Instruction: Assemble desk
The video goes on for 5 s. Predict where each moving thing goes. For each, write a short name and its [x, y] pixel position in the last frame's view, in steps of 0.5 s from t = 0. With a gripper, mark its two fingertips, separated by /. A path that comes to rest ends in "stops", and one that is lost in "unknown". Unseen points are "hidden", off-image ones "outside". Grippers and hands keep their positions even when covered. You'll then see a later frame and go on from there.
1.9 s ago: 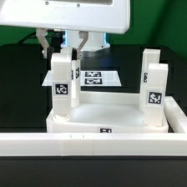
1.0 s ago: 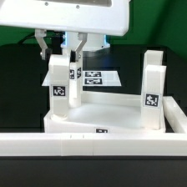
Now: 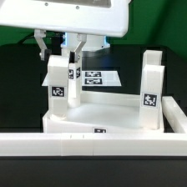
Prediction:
white desk leg: [58, 89] [58, 89] [58, 89] [58, 89] [58, 89] [58, 89] [58, 89] [58, 89] [56, 88] [54, 87] [51, 86]
white desk top: [105, 116] [105, 116] [105, 116] [105, 116] [105, 116] [105, 116] [105, 116] [105, 116] [103, 116] [101, 116] [98, 116]
white desk leg: [151, 98] [151, 98] [151, 98] [151, 98] [151, 98] [151, 98] [151, 98] [151, 98] [150, 97] [147, 97] [144, 97]
white desk leg: [150, 82] [150, 82] [150, 82] [150, 82] [150, 82] [150, 82] [150, 82] [150, 82] [149, 82] [147, 82] [145, 82]
white desk leg: [72, 77] [72, 77] [72, 77] [72, 77] [72, 77] [72, 77] [72, 77] [72, 77] [71, 77] [69, 77] [67, 76]
gripper: [51, 61]/[69, 62] [47, 61]/[73, 63] [39, 60]/[80, 64] [39, 50]/[81, 53] [42, 51]/[83, 53] [39, 61]/[79, 62] [37, 63]/[78, 65] [38, 65]/[77, 67] [48, 66]/[66, 67] [45, 63]/[63, 64] [42, 62]/[59, 63]

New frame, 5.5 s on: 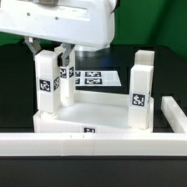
white desk leg: [48, 84] [46, 84] [46, 84] [48, 85] [50, 87] [51, 87] [51, 87] [50, 87] [50, 87] [50, 87] [51, 88]
white desk leg: [141, 97] [140, 97] [140, 97] [142, 94] [143, 91] [144, 91] stops
white desk leg: [143, 82] [142, 82] [143, 82] [139, 80] [134, 78] [133, 77] [133, 77] [133, 77] [133, 77] [132, 77] [131, 77]
white desk leg: [65, 76] [65, 76] [65, 76] [61, 76] [57, 77] [56, 77] [56, 77] [56, 77] [56, 77] [55, 78] [54, 78]
gripper: [44, 62]/[59, 65] [46, 62]/[56, 67] [50, 62]/[56, 68] [54, 66]/[54, 72] [57, 66]/[55, 75] [52, 64]/[61, 77] [41, 66]/[67, 75] [31, 69]/[68, 73] [34, 70]/[65, 72] [40, 71]/[58, 72] [39, 71]/[51, 74]

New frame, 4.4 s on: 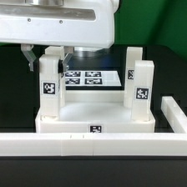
white desk leg: [49, 87] [51, 88] [53, 89] [54, 90] [56, 91] stops
white desk leg: [142, 91] [143, 90] [144, 89] [145, 88] [146, 86] stops
white desk leg: [133, 77] [131, 77] [129, 76] [129, 76] [126, 74] stops
white desk leg: [56, 77] [54, 78] [53, 78] [52, 78] [50, 79] stops
gripper: [40, 71]/[58, 72] [38, 71]/[52, 73] [41, 71]/[50, 75] [45, 70]/[48, 76] [51, 71]/[48, 77] [53, 69]/[52, 81] [45, 70]/[60, 81] [44, 71]/[75, 79] [40, 74]/[79, 77] [46, 76]/[69, 76] [49, 75]/[66, 76]

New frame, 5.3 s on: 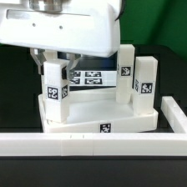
white desk leg: [57, 91] [58, 92] [59, 92] [60, 93] [63, 93] [67, 94] [68, 94] stops
white desk leg: [145, 86] [145, 85] [145, 84] [145, 83] [145, 81] [144, 80] stops
white desk leg: [125, 74] [124, 74] [122, 73] [121, 73] [118, 72] [115, 71] stops
gripper: [49, 75]/[65, 77] [52, 75]/[62, 79] [55, 75]/[60, 80] [59, 75]/[58, 81] [64, 76]/[55, 82] [70, 77]/[56, 83] [71, 74]/[53, 86] [64, 75]/[61, 86] [55, 72]/[75, 81] [46, 74]/[80, 78] [45, 77]/[86, 76]

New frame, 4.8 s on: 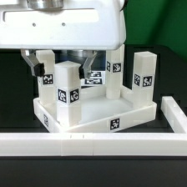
white desk leg: [68, 94] [68, 94] [68, 94] [65, 94] [63, 94] [62, 94] [62, 95] [64, 95] [72, 96] stops
white desk top: [94, 110] [94, 110] [94, 110] [93, 110] [93, 110] [93, 110] [93, 111] [110, 115] [118, 118] stops
white desk leg: [144, 79] [144, 79] [144, 80] [143, 81] [143, 81] [143, 81] [143, 81] [159, 91] [169, 96] stops
white desk leg: [115, 71] [115, 71] [115, 71] [114, 71] [115, 71] [116, 71] [117, 72] [141, 77] [154, 82] stops
white desk leg: [46, 81] [46, 81] [46, 81] [45, 81] [45, 80] [45, 80] [46, 80] [63, 79] [74, 81] stops
gripper: [43, 76]/[81, 77] [49, 79]/[89, 75] [47, 85]/[84, 78] [55, 84]/[71, 80] [54, 83]/[72, 81] [54, 82]/[71, 83] [55, 82]/[71, 84] [58, 81]/[68, 86] [69, 81]/[72, 87] [73, 81]/[71, 87] [69, 79]/[77, 92]

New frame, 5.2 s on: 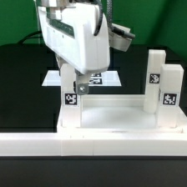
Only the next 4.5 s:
gripper: [66, 79]/[80, 91] [58, 80]/[89, 89] [56, 82]/[94, 86] [59, 84]/[87, 85] [64, 84]/[81, 85] [63, 83]/[77, 86] [65, 82]/[72, 87] [70, 82]/[70, 88] [69, 79]/[75, 91] [62, 80]/[82, 90]

